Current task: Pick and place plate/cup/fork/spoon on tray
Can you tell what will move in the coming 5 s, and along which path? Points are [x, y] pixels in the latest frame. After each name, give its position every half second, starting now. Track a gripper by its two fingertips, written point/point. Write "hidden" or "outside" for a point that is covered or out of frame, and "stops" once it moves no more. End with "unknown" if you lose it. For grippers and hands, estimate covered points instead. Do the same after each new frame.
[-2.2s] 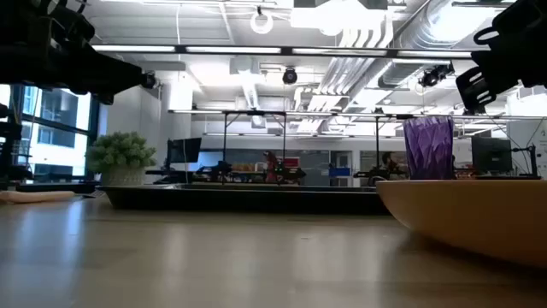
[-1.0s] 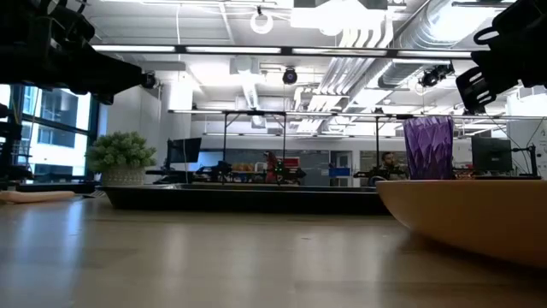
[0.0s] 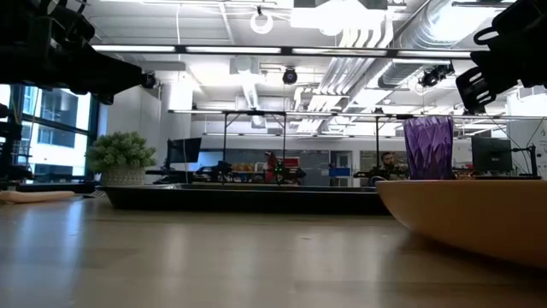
robot's left gripper: [147, 78]/[142, 73] [147, 78]/[142, 73] [147, 78]/[142, 72] [147, 78]/[142, 73] [147, 78]/[142, 73] [147, 78]/[142, 73] [147, 77]/[142, 71] [147, 77]/[142, 71] [147, 77]/[142, 71] [147, 46]/[143, 37] [151, 43]/[152, 32]

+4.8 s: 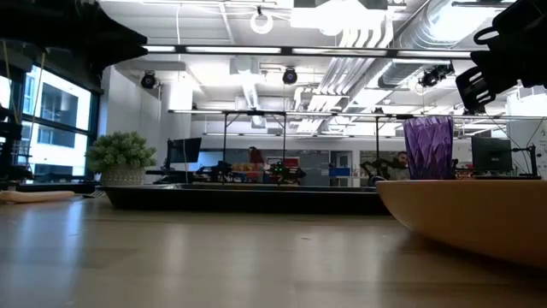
robot's left gripper: [148, 50]/[148, 41] [146, 57]/[152, 45] [114, 111]/[127, 105] [109, 137]/[123, 135] [94, 156]/[110, 158] [83, 170]/[100, 174] [63, 176]/[79, 183] [48, 183]/[64, 191] [53, 188]/[70, 195] [47, 197]/[62, 203] [55, 200]/[58, 201]
robot's right gripper: [488, 51]/[474, 59] [488, 53]/[475, 62] [481, 57]/[469, 65] [477, 60]/[465, 68] stops

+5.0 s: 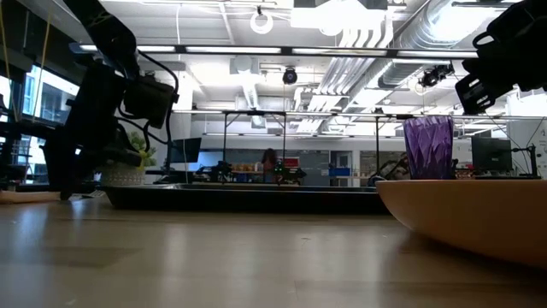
fork with peach handle: [48, 196] [75, 182] [142, 151] [181, 151] [182, 171] [182, 184] stops
robot's left gripper: [55, 200]/[58, 201] [87, 183]/[91, 183] [152, 150]/[156, 150] [190, 148]/[194, 148] [188, 170]/[192, 169] [182, 188]/[186, 188] stops
robot's right gripper: [478, 60]/[466, 69] [478, 61]/[466, 70] [459, 71]/[450, 79] stops

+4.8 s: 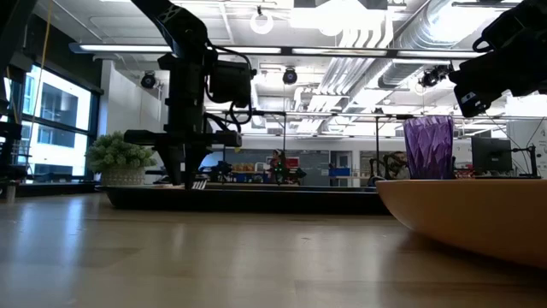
robot's left gripper: [181, 190]/[188, 190] [180, 190]/[187, 190] [181, 190]/[188, 190] [181, 190]/[188, 190] [181, 190]/[188, 190] [182, 189]/[189, 189] [182, 190]/[189, 190] [177, 189]/[190, 190] [173, 170]/[187, 170] [99, 153]/[120, 152] outside

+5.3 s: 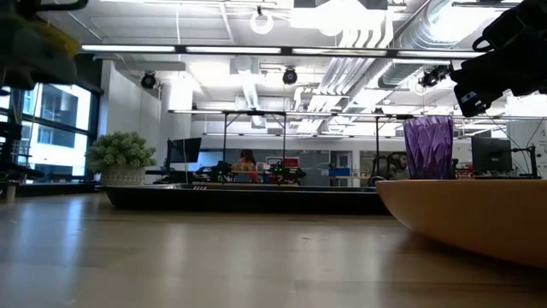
spoon with wooden handle: hidden hidden [2, 198] [10, 200] [58, 173] [149, 159] [199, 161] [212, 162] [211, 166] [210, 173] [210, 179]
robot's left gripper: outside outside outside outside [73, 180]/[81, 181] [159, 163]/[164, 162] [200, 164]/[205, 163] [212, 163]/[216, 162] [212, 166]/[216, 165] [211, 178]/[215, 177] [212, 177]/[216, 177]

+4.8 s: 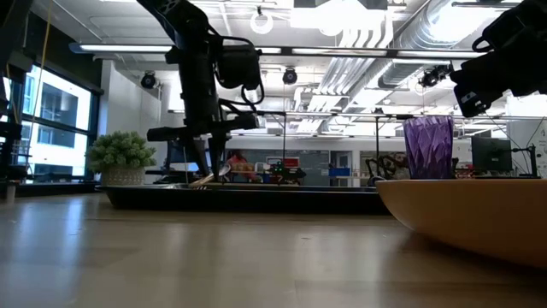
spoon with wooden handle: [210, 177] [211, 182] [211, 187] [210, 187] [212, 192] stops
robot's left gripper: [211, 178]/[215, 177] [213, 180]/[217, 180] [211, 191]/[216, 190] [209, 192]/[217, 191] [210, 188]/[219, 187] [231, 169]/[239, 167] [272, 149]/[279, 144] [270, 143]/[276, 137] stops
robot's right gripper: [462, 73]/[453, 80] [462, 73]/[453, 80] [462, 73]/[453, 81] [462, 73]/[453, 81] [462, 73]/[453, 81] [462, 73]/[453, 81] [462, 73]/[453, 80] [462, 73]/[453, 81] [462, 73]/[453, 80] [462, 73]/[453, 80] [462, 49]/[452, 58]

